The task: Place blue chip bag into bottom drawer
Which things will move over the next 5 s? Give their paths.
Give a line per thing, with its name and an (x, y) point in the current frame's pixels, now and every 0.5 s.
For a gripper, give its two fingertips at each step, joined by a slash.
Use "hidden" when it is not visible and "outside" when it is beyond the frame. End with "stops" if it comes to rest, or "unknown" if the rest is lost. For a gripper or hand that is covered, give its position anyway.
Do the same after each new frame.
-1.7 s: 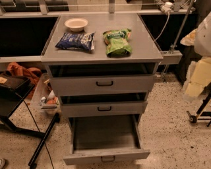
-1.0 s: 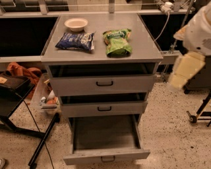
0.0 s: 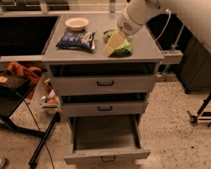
blue chip bag: (76, 42) (76, 42) (76, 42) (76, 42) (76, 42) (76, 42) (76, 42) (76, 42) (75, 42) (73, 42) (72, 39)
robot gripper: (106, 54)/(121, 19) (95, 47)/(111, 17) (91, 45)/(107, 16) (87, 46)/(105, 19) (83, 47)/(101, 23) (78, 49)/(96, 26) (72, 49)/(89, 27) (69, 49)/(86, 29) (65, 49)/(81, 31) (63, 48)/(76, 33) (66, 46)/(72, 37)

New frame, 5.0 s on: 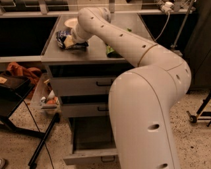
blue chip bag: (72, 39) (73, 38) (74, 41) (76, 46) (78, 53) (81, 61) (83, 76) (87, 94) (87, 100) (86, 101) (94, 108)
robot gripper: (66, 46)/(72, 37) (69, 43)/(73, 36) (72, 46)/(76, 40) (75, 51)/(78, 45) (78, 58)/(81, 52) (82, 67)/(85, 61) (85, 82)/(87, 76) (88, 100)/(90, 94) (88, 106)/(90, 99) (87, 107)/(90, 101) (95, 114)/(97, 108)

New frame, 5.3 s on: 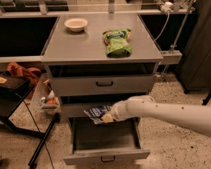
blue chip bag: (101, 114) (110, 122) (112, 131) (113, 132) (110, 131) (106, 130) (101, 131) (99, 133) (99, 133) (100, 130) (102, 127)
robot gripper: (102, 119)/(105, 114) (110, 127)/(112, 122) (112, 135)/(114, 130) (113, 135)/(115, 131) (110, 134)/(112, 130) (105, 133)/(107, 129) (100, 134)/(102, 130) (98, 135)/(100, 131) (98, 136)/(100, 131) (97, 138)/(102, 127) (96, 141)/(104, 126)

